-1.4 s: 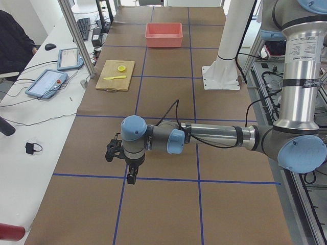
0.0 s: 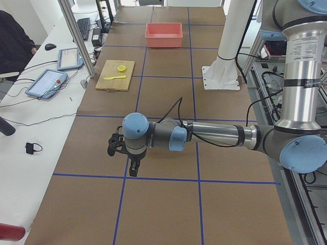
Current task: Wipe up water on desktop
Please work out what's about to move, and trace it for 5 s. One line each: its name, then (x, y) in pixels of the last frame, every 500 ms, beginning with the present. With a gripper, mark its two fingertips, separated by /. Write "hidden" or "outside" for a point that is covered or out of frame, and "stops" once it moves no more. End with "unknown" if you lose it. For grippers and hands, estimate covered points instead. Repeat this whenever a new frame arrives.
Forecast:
robot's left gripper: (134, 172)/(138, 154) (131, 165)/(133, 147) (132, 154)/(134, 136) (137, 145)/(136, 129) (139, 140)/(138, 124) (137, 134)/(137, 120) (138, 135)/(137, 121) (139, 134)/(138, 123) (139, 134)/(139, 124) (139, 131)/(139, 127) (139, 129)/(139, 128)

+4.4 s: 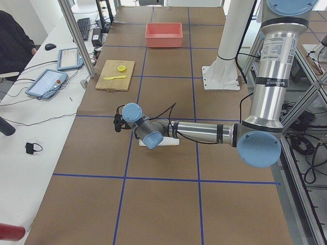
dark grey cloth: hidden hidden hidden hidden hidden hidden (122, 78) (127, 71) (131, 64) (140, 57) (144, 54)
robot's left gripper: (139, 131)/(139, 127) (139, 129)/(139, 128) (141, 123)/(140, 123) (135, 119)/(135, 118) (126, 105)/(126, 104) (119, 83)/(119, 83) (122, 70)/(121, 70) (125, 65)/(125, 64) (130, 57)/(130, 57) (140, 49)/(139, 49) (144, 46)/(144, 46)
robot's right gripper: (158, 3)/outside (158, 2)/outside (157, 2)/outside (157, 2)/outside (155, 2)/outside (154, 5)/(153, 3) (148, 10)/(144, 8) (148, 26)/(143, 23) (154, 41)/(147, 37) (156, 45)/(149, 42) (156, 48)/(150, 44)

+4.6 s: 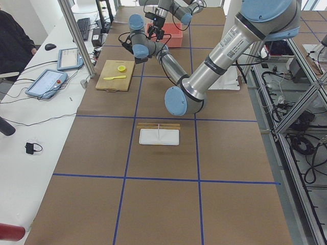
dark grey cloth: (141, 57) (144, 54) (147, 52) (147, 53) (147, 54) (149, 55) (150, 54) (151, 53) (151, 51) (153, 52) (158, 57)
robot's left gripper: (140, 49)/(140, 48) (145, 46)/(144, 46) (146, 46)/(145, 45) (145, 47)/(145, 47) (145, 47)/(145, 47) (145, 49)/(144, 47) (147, 54)/(140, 47) (142, 67)/(136, 55) (132, 81)/(132, 68) (129, 88)/(129, 75) (127, 93)/(128, 80)
robot's right gripper: (156, 46)/(149, 42) (156, 48)/(150, 44) (155, 48)/(150, 45) (154, 48)/(151, 46) (153, 48)/(152, 47) (154, 48)/(153, 48) (154, 48)/(153, 48) (151, 46)/(151, 46) (148, 42)/(148, 42) (152, 49)/(152, 49) (160, 56)/(160, 56)

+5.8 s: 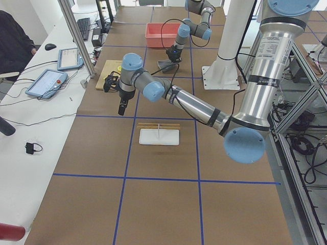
dark grey cloth: (166, 65) (173, 67) (179, 69) (170, 65) (161, 61) (152, 58) (158, 59) (164, 61) (168, 62) (168, 61) (165, 59)
robot's left gripper: (122, 111)/(126, 98) (123, 140)/(129, 126) (126, 152)/(132, 137) (126, 152)/(132, 137) (125, 151)/(132, 137) (125, 152)/(131, 137) (125, 153)/(131, 139) (125, 156)/(131, 141) stops
robot's right gripper: (171, 65)/(171, 64) (179, 65)/(178, 65) (178, 63)/(178, 63) (167, 62)/(167, 62) (158, 57)/(157, 57) (150, 51)/(150, 51) (153, 53)/(153, 53) (164, 56)/(163, 56) (174, 58)/(174, 58) (171, 57)/(171, 57) (163, 55)/(163, 54)

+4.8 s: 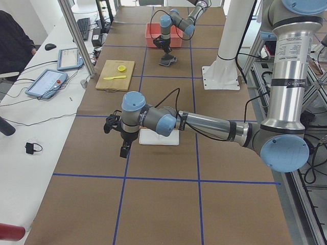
dark grey cloth: (168, 60) (159, 57) (150, 53) (142, 36) (135, 14) (145, 17) (152, 25) (157, 32) (161, 38) stops
robot's left gripper: (124, 157)/(131, 142) (124, 156)/(130, 141) (123, 155)/(130, 140) (129, 163)/(134, 148) (141, 173)/(145, 156) (147, 179)/(150, 161) (148, 181)/(151, 164) (147, 182)/(151, 164) (146, 181)/(150, 164) (146, 182)/(149, 164) (148, 186)/(151, 168)
robot's right gripper: (166, 55)/(166, 55) (156, 51)/(156, 51) (148, 47)/(148, 46) (139, 30)/(139, 30) (137, 7)/(137, 7) (146, 10)/(146, 10) (156, 19)/(156, 19) (159, 22)/(158, 21) (159, 21)/(157, 17) (159, 14)/(157, 10) (161, 6)/(160, 2)

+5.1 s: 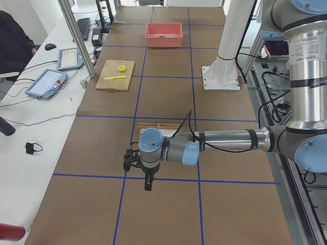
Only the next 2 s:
robot's left gripper: (149, 187)/(151, 169) (152, 192)/(154, 174) (152, 186)/(154, 167) (152, 181)/(155, 163) (150, 183)/(153, 164)

